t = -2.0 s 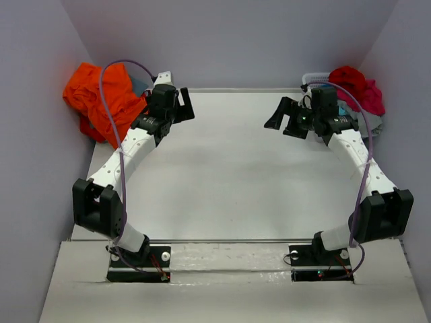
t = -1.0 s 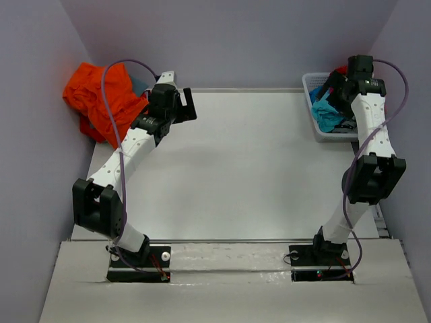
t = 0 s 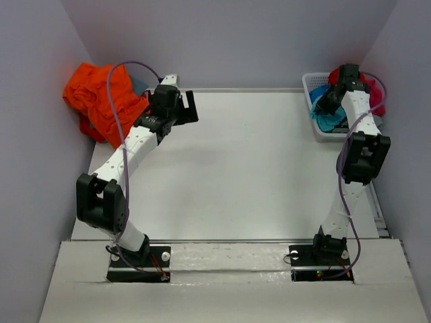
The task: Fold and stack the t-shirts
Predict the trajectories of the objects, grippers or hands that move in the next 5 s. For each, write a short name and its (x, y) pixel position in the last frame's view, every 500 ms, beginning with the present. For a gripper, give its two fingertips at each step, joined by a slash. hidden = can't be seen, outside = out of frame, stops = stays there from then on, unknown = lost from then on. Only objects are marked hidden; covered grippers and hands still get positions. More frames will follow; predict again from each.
teal t-shirt: (329, 115) (329, 114) (295, 117) (289, 134) (289, 154) (290, 170) (290, 170) (290, 170) (290, 170) (289, 170) (265, 157)
robot's left gripper: (174, 116)/(195, 113) (175, 118)/(196, 116) (176, 119)/(197, 116) (174, 120)/(196, 118) (174, 121)/(196, 119) (173, 121)/(195, 119) (173, 122)/(195, 119) (174, 124)/(196, 122) (177, 126)/(199, 124) (178, 126)/(199, 125) (178, 134)/(199, 133)
robot's right gripper: (315, 111)/(315, 111) (315, 108)/(315, 108) (308, 87)/(308, 87) (287, 110)/(292, 111) (272, 126)/(283, 128) (270, 174)/(278, 176) (268, 173)/(276, 174) (270, 174)/(279, 175) (271, 176)/(276, 177) (271, 176)/(271, 176) (269, 111)/(269, 111)

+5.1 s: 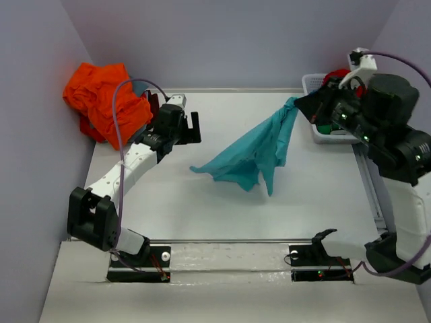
teal t-shirt: (256, 152) (271, 175) (261, 170) (261, 172) (261, 172) (261, 172) (261, 173) (261, 173) (260, 173) (258, 172) (238, 137)
robot's left gripper: (178, 135)/(199, 134) (181, 137)/(202, 136) (182, 138)/(203, 137) (211, 162)/(224, 164) (211, 184)/(222, 186) (223, 176)/(232, 179) (221, 179)/(230, 182) (222, 181)/(228, 183) (223, 183)/(228, 185) (223, 181)/(223, 181) (196, 87)/(196, 87)
robot's right gripper: (297, 97)/(297, 97) (286, 108)/(286, 108) (277, 103)/(277, 103) (282, 100)/(282, 100) (280, 101)/(280, 101) (280, 101)/(280, 101) (279, 104)/(279, 104) (278, 105)/(278, 105) (278, 105)/(278, 105) (278, 106)/(278, 106) (287, 110)/(287, 110)

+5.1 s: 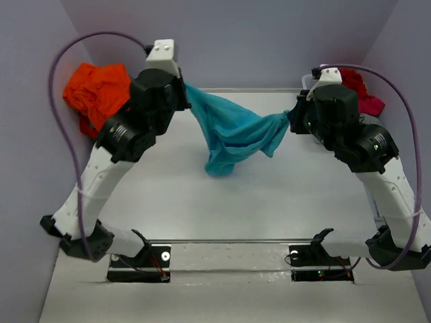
teal t-shirt: (234, 131) (232, 147) (229, 161) (223, 164) (217, 167) (217, 175) (218, 176) (220, 172) stops
robot's left gripper: (184, 85)/(184, 85) (157, 106)/(157, 106) (162, 114)/(162, 114) (124, 107)/(124, 107) (123, 103)/(123, 103) (171, 117)/(171, 117) (180, 131)/(180, 131) (180, 121)/(180, 121) (160, 118)/(178, 112) (175, 128)/(196, 125) (184, 180)/(205, 180)
robot's right gripper: (291, 111)/(291, 111) (309, 120)/(309, 120) (304, 125)/(304, 125) (322, 115)/(322, 115) (313, 103)/(313, 103) (265, 126)/(265, 126) (264, 123)/(264, 123) (262, 105)/(262, 105) (264, 99)/(266, 99) (252, 105)/(271, 108) (241, 124)/(257, 127)

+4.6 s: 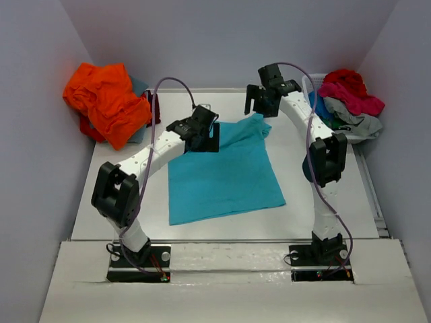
robot's left gripper: (190, 148)/(212, 148) (185, 190)/(207, 189) (182, 209)/(204, 207) (178, 211)/(200, 209) (172, 224)/(194, 219) (172, 213)/(193, 204) (166, 215)/(188, 209) (165, 224)/(187, 217) (170, 228)/(191, 220) (169, 226)/(190, 218) (169, 224)/(190, 216)
robot's right gripper: (247, 113)/(264, 115) (238, 129)/(253, 132) (235, 128)/(250, 131) (235, 136)/(250, 138) (235, 131)/(250, 134) (235, 127)/(250, 130) (235, 122)/(250, 124) (235, 123)/(249, 126) stops

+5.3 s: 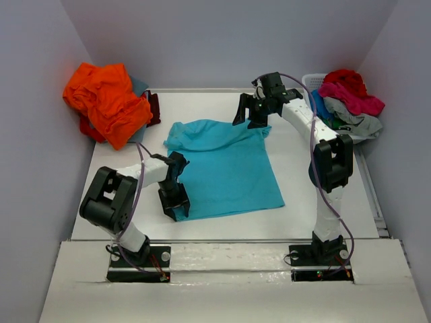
teal t-shirt: (223, 170) (224, 169) (224, 170) (229, 170) (233, 170) (237, 169) stops
robot's left gripper: (176, 219)/(187, 215) (184, 210)/(184, 210) (182, 217)/(182, 217) (184, 206)/(184, 206) (174, 170)/(174, 170) (179, 147)/(179, 147) (167, 155)/(181, 150) (191, 189)/(207, 188) (195, 218)/(210, 215) (205, 221)/(218, 217) (203, 221)/(216, 217)
robot's right gripper: (233, 124)/(247, 127) (227, 126)/(239, 130) (222, 134)/(234, 138) (235, 140)/(250, 143) (256, 157)/(273, 160) (267, 184)/(285, 187) (260, 160)/(277, 164) (253, 147)/(269, 151) (249, 144)/(265, 148) (248, 144)/(264, 148) (249, 141)/(265, 144)

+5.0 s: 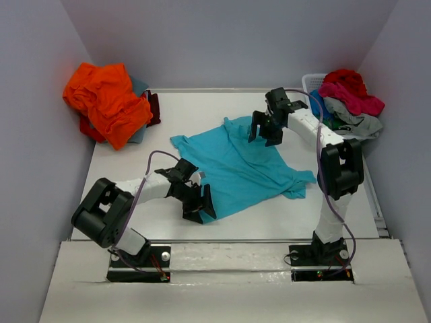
teal t-shirt: (238, 169) (238, 169) (238, 169) (236, 169) (232, 169) (229, 167) (229, 166) (229, 164) (229, 165) stops
robot's left gripper: (203, 221)/(216, 217) (200, 220)/(214, 216) (206, 224)/(210, 222) (206, 223)/(206, 223) (194, 225)/(194, 225) (188, 227)/(188, 227) (182, 223)/(182, 223) (177, 220)/(177, 220) (168, 215)/(181, 208) (178, 184)/(190, 177) (191, 148)/(200, 142)
robot's right gripper: (249, 141)/(265, 145) (249, 144)/(265, 147) (249, 144)/(265, 147) (249, 144)/(265, 148) (242, 141)/(257, 145) (239, 134)/(253, 138) (246, 134)/(260, 139) (264, 132)/(278, 138) (264, 131)/(278, 136) (258, 132)/(272, 137) (257, 138)/(270, 144)

